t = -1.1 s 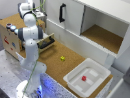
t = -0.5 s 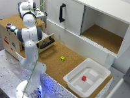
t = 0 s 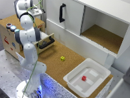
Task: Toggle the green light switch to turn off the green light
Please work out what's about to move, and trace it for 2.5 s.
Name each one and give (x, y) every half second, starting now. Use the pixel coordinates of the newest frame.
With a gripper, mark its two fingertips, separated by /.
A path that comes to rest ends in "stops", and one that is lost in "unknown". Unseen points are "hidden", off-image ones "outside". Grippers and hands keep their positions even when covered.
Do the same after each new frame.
gripper: (34, 19)/(28, 21) (28, 19)/(21, 21) (20, 20)/(12, 22) (17, 21)/(12, 23) (16, 24)/(16, 24) (18, 26)/(18, 26)

